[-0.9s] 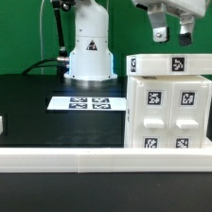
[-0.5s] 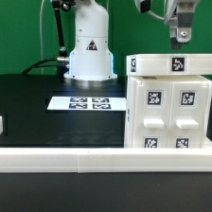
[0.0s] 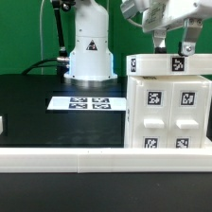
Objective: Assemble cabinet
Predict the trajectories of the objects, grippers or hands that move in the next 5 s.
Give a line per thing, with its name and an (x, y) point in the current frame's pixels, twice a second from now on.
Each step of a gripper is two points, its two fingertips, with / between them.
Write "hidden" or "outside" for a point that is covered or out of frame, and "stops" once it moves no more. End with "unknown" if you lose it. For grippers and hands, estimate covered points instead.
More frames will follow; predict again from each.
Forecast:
white rectangular cabinet top: (172, 65) (170, 64) (169, 64) (168, 64) (170, 65) (173, 65) (169, 64) (166, 63) (167, 64) (168, 65) (172, 69)
gripper: (184, 54)/(162, 58) (176, 60)/(160, 62) (172, 60)/(162, 62) (165, 59)/(169, 62) (156, 59)/(182, 62) (153, 60)/(185, 62) (150, 61)/(186, 60) (152, 61)/(183, 59) (156, 61)/(179, 59) (158, 61)/(178, 59) (158, 48)/(189, 39)

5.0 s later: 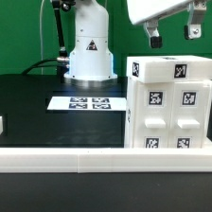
white rectangular cabinet top: (172, 69) (172, 69) (172, 69) (172, 69) (172, 69) (172, 69) (172, 69) (171, 69) (171, 69) (171, 68) (163, 67)
white cabinet body with doors: (169, 117) (169, 117) (169, 117) (169, 117) (169, 117) (169, 117) (169, 117) (168, 116) (167, 116) (167, 116) (158, 113)
gripper: (158, 48)/(189, 39) (153, 47)/(196, 41) (149, 41)/(203, 36) (144, 42)/(192, 39) (151, 47)/(185, 46) (164, 48)/(178, 48) (182, 60)/(170, 57) (181, 67)/(162, 62) (175, 66)/(164, 63) (170, 66)/(167, 63) (156, 64)/(168, 63)

